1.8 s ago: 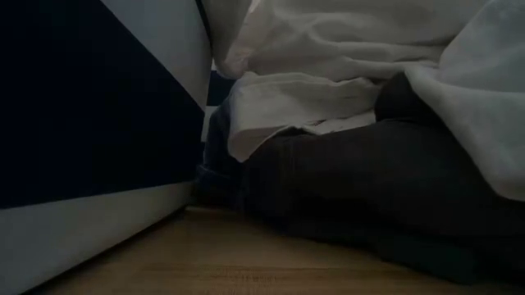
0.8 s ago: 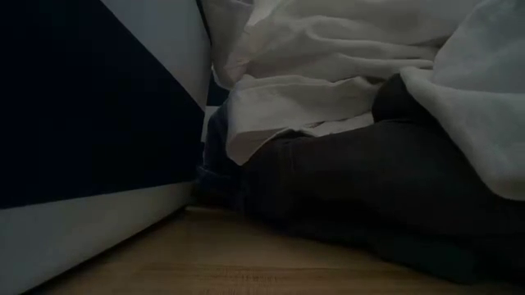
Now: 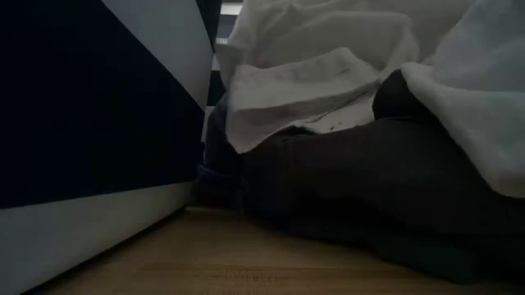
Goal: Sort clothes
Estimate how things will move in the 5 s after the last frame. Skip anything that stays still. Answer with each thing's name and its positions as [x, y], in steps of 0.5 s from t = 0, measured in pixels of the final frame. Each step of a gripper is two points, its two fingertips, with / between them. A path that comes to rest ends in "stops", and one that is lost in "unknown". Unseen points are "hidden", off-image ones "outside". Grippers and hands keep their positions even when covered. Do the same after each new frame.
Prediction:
white shirt: [379, 64] [375, 47] [349, 37] [291, 39] [258, 48] [236, 59] [233, 79] [233, 80] [233, 83] stops
black robot gripper: outside outside outside outside outside outside [218, 34]/[223, 38] [215, 34]/[233, 46] [213, 33]/[235, 47] outside outside

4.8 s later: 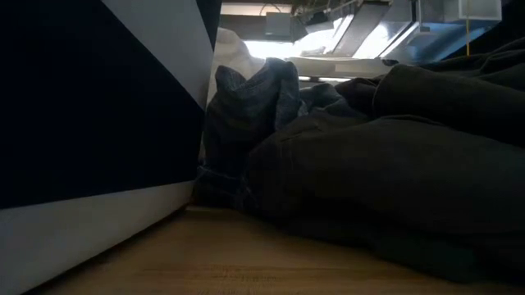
white shirt: [233, 85] [233, 85] [233, 85] [233, 85] [233, 85] [238, 75] [245, 53] [240, 45] [231, 69] stops
black robot gripper: outside outside [295, 88]/[308, 91] [287, 93]/[297, 96] [276, 99]/[283, 101] [255, 69]/[261, 72] [225, 0]/[231, 2] outside [197, 16]/[201, 20] [215, 29]/[233, 37] [232, 52]/[249, 61]

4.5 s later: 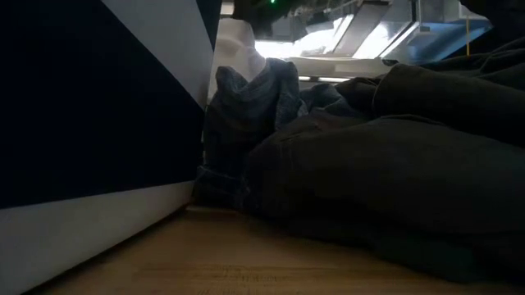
white shirt: [231, 69] [232, 72] [232, 74] [233, 77] [233, 75] [226, 48] [226, 36] hidden hidden hidden hidden
black robot gripper: [215, 29]/[233, 37] [232, 52]/[249, 61] [249, 76]/[265, 86] [267, 100]/[281, 111] [267, 102]/[273, 106] [217, 29]/[221, 33] [223, 0]/[228, 1] [235, 25]/[242, 26] [247, 49]/[256, 52] [259, 74]/[271, 77] [230, 70]/[250, 71]

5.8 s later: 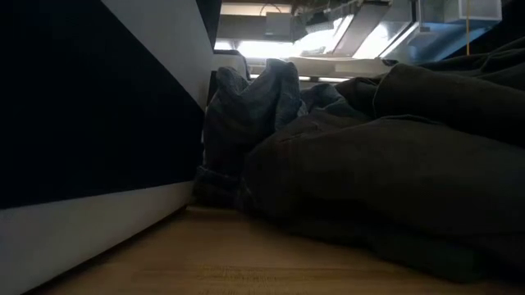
white cloth: hidden hidden hidden hidden hidden hidden hidden [326, 76] [293, 44] [258, 23] [229, 33]
black robot gripper: outside outside [377, 101]/[396, 103] [378, 118]/[395, 120] [381, 127]/[394, 129] [376, 120]/[382, 121] [351, 92]/[357, 93] [315, 39]/[320, 42] [301, 8]/[306, 11] outside outside

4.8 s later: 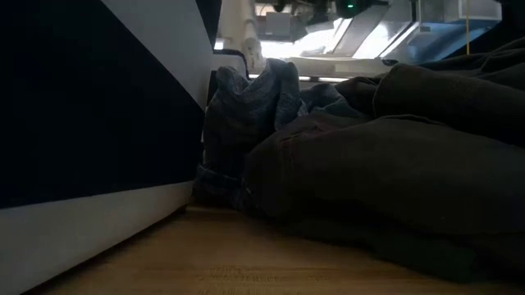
white cloth: [234, 26] [221, 43] hidden hidden hidden hidden hidden hidden hidden hidden hidden
black robot gripper: outside [212, 10]/[218, 13] [208, 8]/[221, 12] [217, 0]/[226, 2] outside outside outside [343, 43]/[349, 46] outside outside outside

